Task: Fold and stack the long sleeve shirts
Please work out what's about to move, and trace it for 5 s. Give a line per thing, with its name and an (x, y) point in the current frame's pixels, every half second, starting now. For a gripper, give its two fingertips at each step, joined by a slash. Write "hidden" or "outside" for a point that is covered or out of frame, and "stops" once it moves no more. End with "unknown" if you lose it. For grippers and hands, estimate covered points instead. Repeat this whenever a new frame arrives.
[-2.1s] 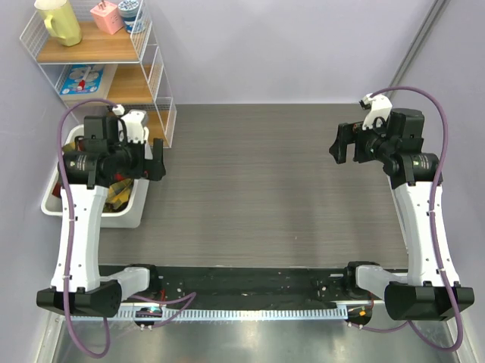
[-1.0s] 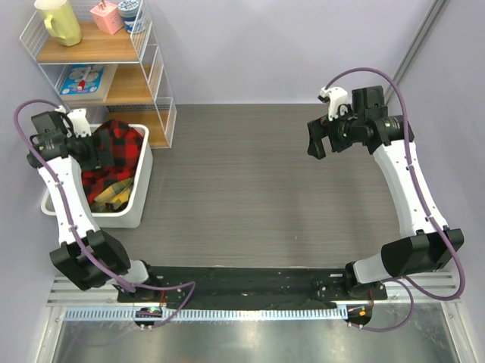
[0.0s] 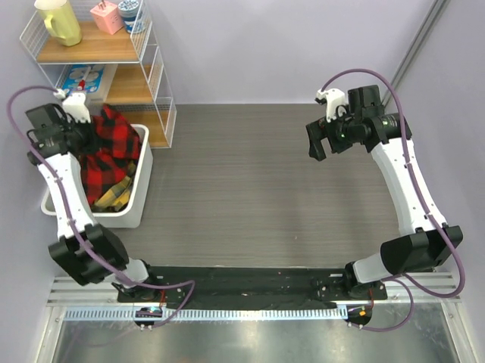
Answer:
red and black plaid shirt: (105, 154) (142, 109) (235, 75) (276, 96) (269, 158) (266, 185) (266, 185) (266, 185) (267, 185) (269, 186) (274, 185)
robot's left gripper: (100, 141)/(101, 141) (109, 82)/(110, 83) (234, 48)/(235, 48) (253, 27)/(254, 27) (244, 114)/(262, 133) (199, 175)/(216, 188) (204, 182)/(218, 194) (238, 146)/(249, 158) (266, 153)/(272, 170) (262, 167)/(262, 171) (237, 135)/(237, 135)
robot's right gripper: (310, 154)/(334, 141) (311, 151)/(336, 138) (331, 139)/(358, 133) (349, 138)/(380, 135) (342, 153)/(369, 148) (313, 190)/(332, 183) (303, 198)/(319, 195) (305, 194)/(307, 194) (306, 190)/(306, 190) (320, 184)/(320, 184) (349, 138)/(349, 138)

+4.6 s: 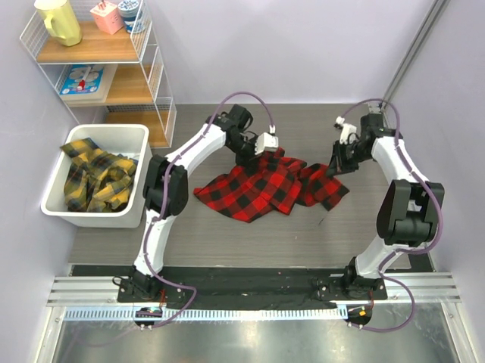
red and black plaid shirt: (270, 186) (275, 184) (281, 182) (285, 181) (283, 181) (280, 181) (276, 180) (276, 180) stops
robot's left gripper: (256, 168)/(256, 169) (227, 115)/(227, 115) (190, 153)/(190, 153) (179, 193)/(181, 211) (220, 146)/(228, 157) (224, 156)/(232, 166) (202, 178)/(202, 178) (199, 224)/(198, 232) (199, 153)/(206, 161) (215, 168)/(218, 179) (218, 176)/(218, 182)
robot's right gripper: (327, 175)/(327, 175) (366, 110)/(366, 110) (402, 105)/(402, 105) (381, 123)/(381, 123) (375, 124)/(375, 124) (343, 103)/(343, 103) (366, 103)/(366, 103) (365, 113)/(365, 113) (374, 120)/(374, 120) (369, 118)/(369, 118) (369, 117)/(369, 117)

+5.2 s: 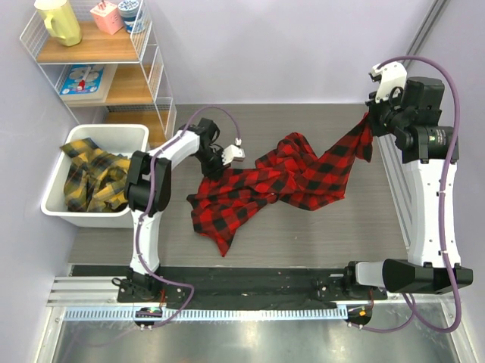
red and black plaid shirt: (279, 182) (274, 177) (275, 179) (276, 181) (276, 181) (276, 181) (274, 175) (270, 172) (263, 186) stops
robot's left gripper: (218, 181)/(218, 181) (206, 147)/(206, 147) (196, 183)/(196, 183) (200, 174)/(202, 178) (206, 162)/(210, 175) (206, 168)/(207, 177) (203, 172)/(203, 172) (198, 142)/(198, 142) (196, 173)/(196, 174) (195, 170)/(195, 170) (195, 169)/(196, 169)
robot's right gripper: (369, 118)/(369, 118) (375, 110)/(375, 110) (377, 106)/(377, 106) (362, 112)/(362, 112) (360, 114)/(360, 114) (361, 114)/(361, 114) (358, 114)/(358, 114) (390, 78)/(390, 78) (321, 131)/(321, 131) (300, 131)/(300, 131) (300, 172)/(303, 170)

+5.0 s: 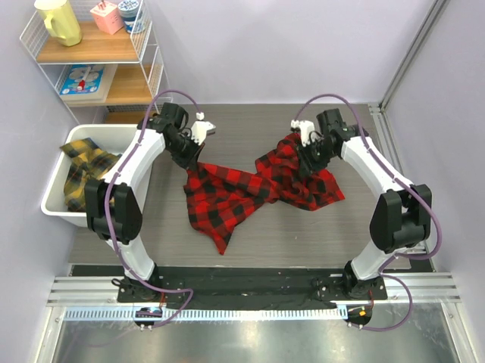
red and black plaid shirt: (263, 189) (263, 190) (262, 190) (260, 191) (260, 191) (259, 186) (261, 185) (271, 160) (280, 92) (274, 133) (277, 169)
robot's left gripper: (195, 170)/(196, 170) (196, 171)/(196, 171) (195, 172)/(195, 172) (195, 173)/(195, 173) (195, 175)/(195, 175) (194, 168)/(194, 168) (195, 164)/(195, 164) (206, 111)/(206, 111) (201, 29)/(201, 30) (194, 137)/(194, 138) (187, 192)/(195, 212)
robot's right gripper: (299, 176)/(304, 173) (302, 206)/(319, 191) (304, 198)/(321, 178) (297, 202)/(311, 180) (297, 213)/(304, 189) (309, 181)/(309, 181) (342, 160)/(342, 160) (347, 109)/(347, 109) (382, 11)/(382, 11) (376, 140)/(378, 138) (338, 200)/(353, 173)

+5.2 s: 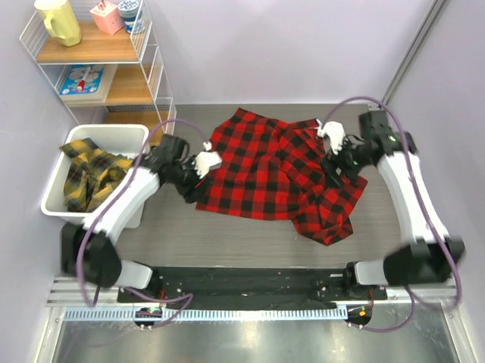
red and black plaid shirt: (279, 174) (279, 174) (273, 186) (271, 186) (271, 186) (271, 189) (272, 192) (271, 192) (271, 192) (275, 180) (278, 171)
robot's left gripper: (196, 186)/(203, 199) (204, 194)/(207, 198) (186, 227)/(188, 230) (211, 171)/(218, 179) (199, 187)/(201, 189) (185, 215)/(185, 215) (183, 219)/(183, 220) (202, 177)/(208, 184) (203, 177)/(209, 184) (196, 183)/(200, 187) (194, 183)/(201, 187)
robot's right gripper: (327, 183)/(340, 168) (328, 195)/(339, 191) (335, 201)/(343, 197) (289, 137)/(301, 132) (302, 144)/(305, 143) (326, 172)/(326, 172) (327, 164)/(341, 161) (317, 133)/(334, 132) (305, 138)/(319, 134) (314, 101)/(314, 101) (304, 83)/(327, 70)

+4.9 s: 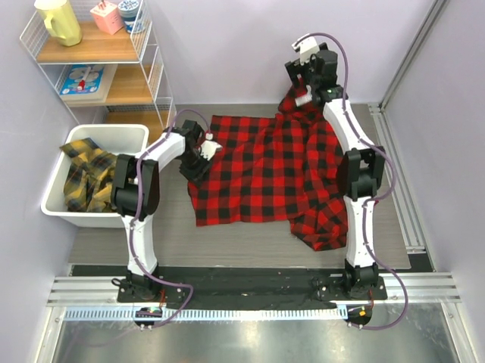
red and black plaid shirt: (278, 171) (279, 173) (278, 177) (277, 179) (277, 179) (276, 179) (272, 180) (271, 183) (271, 188) (271, 192) (271, 193)
robot's left gripper: (194, 183)/(199, 187) (202, 186)/(208, 192) (187, 211)/(190, 215) (196, 199)/(203, 208) (203, 198)/(212, 209) (197, 203)/(206, 214) (190, 199)/(199, 209) (190, 199)/(199, 209) (193, 214)/(200, 223) (190, 219)/(197, 228) (185, 220)/(192, 230)
robot's right gripper: (297, 73)/(320, 60) (347, 129)/(357, 126) (343, 176)/(349, 174) (346, 183)/(366, 174) (351, 221)/(372, 215) (359, 216)/(359, 216) (309, 202)/(309, 202) (259, 263)/(255, 228) (320, 201)/(329, 189) (337, 242)/(344, 233) (344, 244)/(350, 232)

